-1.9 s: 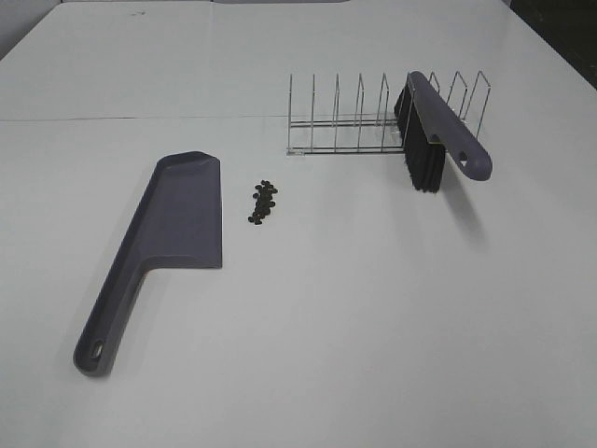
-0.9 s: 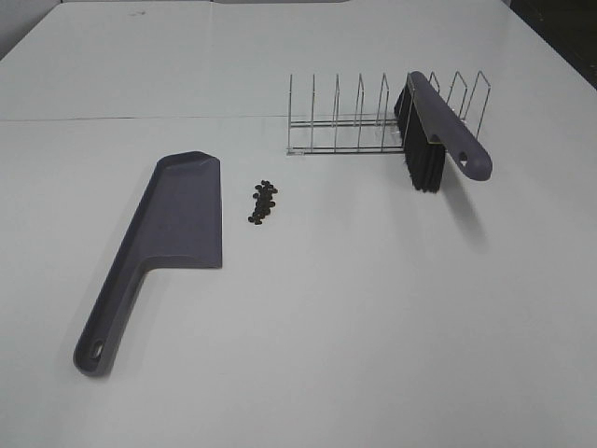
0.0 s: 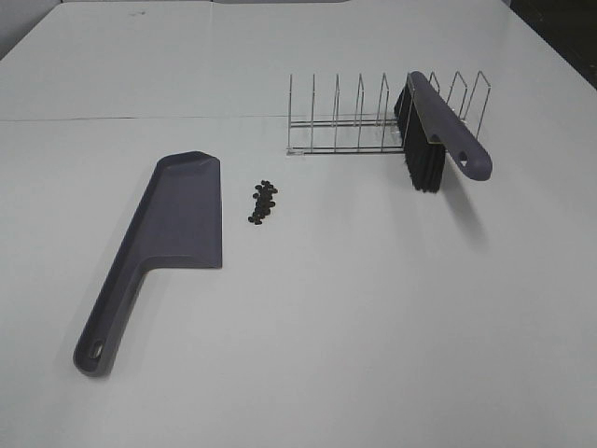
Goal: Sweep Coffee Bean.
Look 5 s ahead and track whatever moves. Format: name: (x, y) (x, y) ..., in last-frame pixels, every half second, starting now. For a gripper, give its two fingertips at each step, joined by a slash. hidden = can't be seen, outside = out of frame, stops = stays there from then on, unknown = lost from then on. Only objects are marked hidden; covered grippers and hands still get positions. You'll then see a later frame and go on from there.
left gripper: outside outside outside outside outside outside outside outside outside (54, 228)/(131, 223) (81, 270)/(155, 272)

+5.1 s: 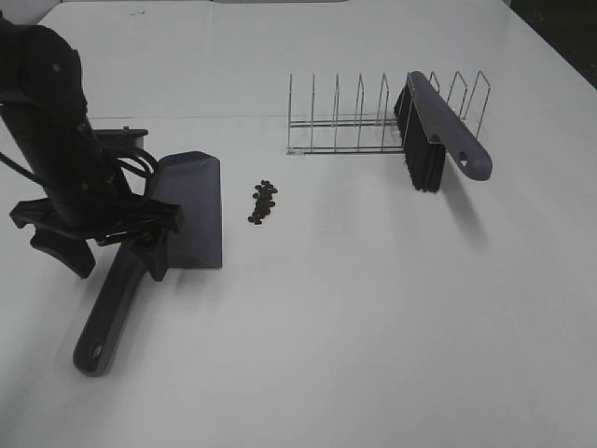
purple-grey dustpan: (163, 239) (163, 239) (171, 240) (165, 222) (156, 197) (156, 197) (157, 195) (158, 193) stops
left gripper: (86, 277)/(159, 280) (96, 298)/(159, 300) (108, 297)/(148, 301) (103, 278)/(137, 282) (92, 253)/(126, 258) (92, 253)/(126, 257) (94, 252)/(128, 256) (95, 250)/(129, 254) stops
right gripper: outside outside outside outside outside outside outside (434, 62)/(482, 55) (418, 93)/(460, 89) (415, 113)/(452, 109) (419, 120)/(452, 115)

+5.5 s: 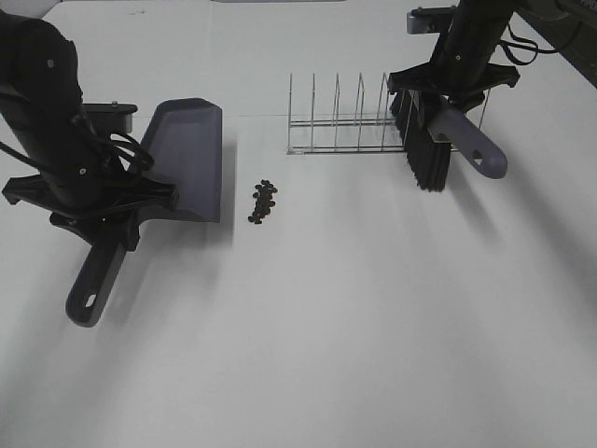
purple-grey dustpan: (160, 189) (160, 189) (153, 192) (159, 226) (168, 244) (177, 256) stops
purple-grey brush with black bristles: (441, 132) (450, 58) (447, 13) (437, 75) (405, 138) (367, 195) (318, 206) (283, 175) (333, 139) (456, 100) (527, 108)
pile of coffee beans: (263, 202) (263, 202) (263, 202) (263, 202) (263, 202) (263, 202) (246, 207) (204, 220) (184, 226) stops
left gripper: (97, 247)/(131, 251) (97, 247)/(131, 251) (87, 249)/(123, 253) (93, 283)/(129, 286) (104, 302)/(139, 306) (114, 315)/(148, 320) (114, 315)/(149, 320) (115, 314)/(150, 319) stops
right gripper: (423, 128)/(451, 121) (431, 57)/(460, 50) outside (401, 88)/(442, 75) (374, 136)/(408, 123) (338, 194)/(365, 181) (289, 204)/(317, 192) (252, 178)/(282, 165) (303, 143)/(335, 130) (429, 100)/(464, 88) (502, 108)/(538, 95)

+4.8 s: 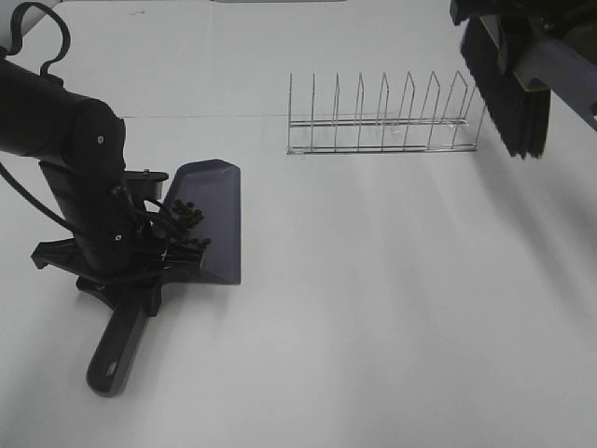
purple-grey dustpan: (180, 252) (181, 251) (182, 250) (182, 249) (182, 249) (182, 249) (182, 249) (182, 249) (189, 231) (200, 212) (207, 220)
purple-grey brush with black bristles: (530, 77) (505, 140) (476, 156) (461, 147) (450, 139) (439, 135) (431, 133) stops
pile of coffee beans: (185, 225) (186, 224) (187, 222) (188, 222) (188, 222) (189, 221) (189, 221) (189, 221) (195, 205) (204, 188) (210, 196)
left gripper: (118, 312)/(152, 316) (118, 311)/(153, 314) (119, 309)/(154, 312) (119, 308)/(154, 312) (119, 308)/(154, 312) (119, 308)/(154, 312) (119, 308)/(154, 312) (119, 308)/(154, 312) (130, 292)/(164, 295) (138, 267)/(178, 270) (125, 254)/(180, 259)
right gripper: (505, 74)/(541, 63) (478, 138)/(514, 126) (450, 153)/(482, 142) (438, 144)/(469, 135) (430, 135)/(460, 128) (419, 130)/(455, 123) (412, 121)/(458, 117) (412, 102)/(471, 96) (405, 90)/(474, 81) (389, 98)/(461, 91) outside

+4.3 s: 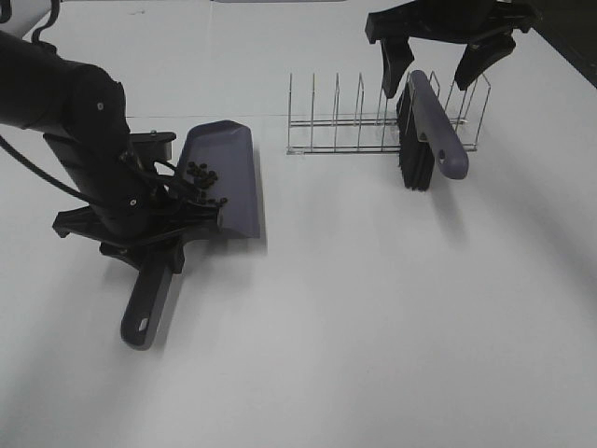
purple-grey dustpan: (198, 209) (205, 217) (212, 225) (216, 231) stops
pile of coffee beans: (201, 186) (208, 194) (214, 202) (218, 207) stops
left gripper: (143, 272)/(177, 273) (129, 258)/(179, 263) (115, 245)/(181, 252) (106, 236)/(183, 245) outside outside outside outside outside outside outside

